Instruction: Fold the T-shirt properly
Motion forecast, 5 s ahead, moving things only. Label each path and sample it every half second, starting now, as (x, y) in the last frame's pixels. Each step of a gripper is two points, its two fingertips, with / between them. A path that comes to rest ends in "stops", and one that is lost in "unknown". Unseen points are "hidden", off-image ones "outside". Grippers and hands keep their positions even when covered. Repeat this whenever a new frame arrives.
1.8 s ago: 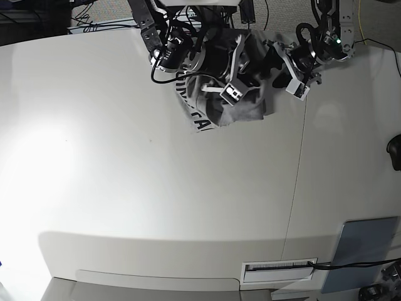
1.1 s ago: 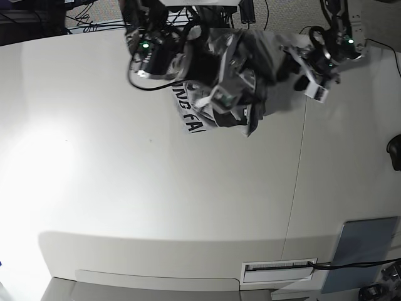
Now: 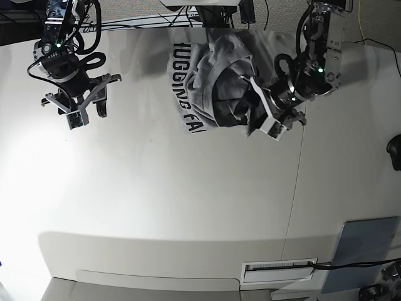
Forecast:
grey printed T-shirt: (218, 83) (224, 85) (226, 85) (226, 85) (226, 85) (226, 85) (234, 81) stops
robot's left gripper: (253, 127)/(236, 116) (286, 119)/(285, 118) (309, 113)/(295, 107) (280, 73)/(270, 63) (269, 46)/(260, 37) (267, 55)/(260, 50) (299, 57)/(299, 57) (303, 75)/(298, 71) (289, 72)/(289, 71) (276, 71)/(275, 71) (277, 91)/(277, 91)
robot's right gripper: (107, 109)/(92, 113) (107, 109)/(91, 114) (107, 109)/(92, 114) (107, 109)/(92, 114) (107, 109)/(92, 114) (107, 109)/(92, 114) (107, 109)/(92, 114) (117, 114)/(105, 118) (177, 123)/(176, 123) (183, 117)/(183, 117) (154, 113)/(154, 113)

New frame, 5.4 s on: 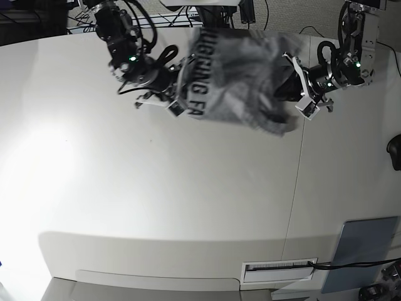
grey printed T-shirt: (239, 80) (260, 75) (263, 84) (261, 97) (260, 110) (259, 113) (259, 113) (261, 114) (264, 115) (266, 116) (259, 117)
robot's left gripper: (276, 99)/(276, 99) (298, 113)/(298, 113) (310, 79)/(310, 78) (283, 81)/(282, 81) (279, 138)/(279, 138) (306, 153)/(305, 153) (300, 114)/(300, 113) (297, 158)/(297, 158) (327, 160)/(327, 160) (311, 114)/(311, 114) (285, 145)/(284, 144)
robot's right gripper: (189, 84)/(188, 84) (203, 104)/(203, 104) (192, 122)/(191, 123) (214, 127)/(214, 127) (198, 126)/(197, 126) (187, 117)/(187, 118) (186, 105)/(186, 105) (210, 92)/(210, 92) (203, 89)/(202, 89) (189, 99)/(189, 99) (195, 96)/(195, 96)

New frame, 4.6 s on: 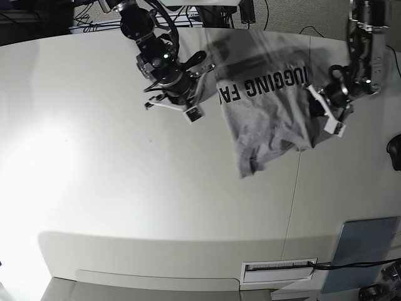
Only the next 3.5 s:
grey printed T-shirt: (267, 116) (258, 117) (248, 119) stops
robot's left gripper: (302, 119)/(302, 119) (288, 147)/(287, 147) (310, 136)/(309, 136) (331, 85)/(331, 85) (301, 12)/(301, 12) outside (291, 3)/(289, 3) (269, 11)/(266, 11)
robot's right gripper: (195, 97)/(195, 97) (189, 98)/(188, 98) (142, 100)/(142, 100) (116, 58)/(115, 59) outside outside outside (129, 3)/(129, 3)

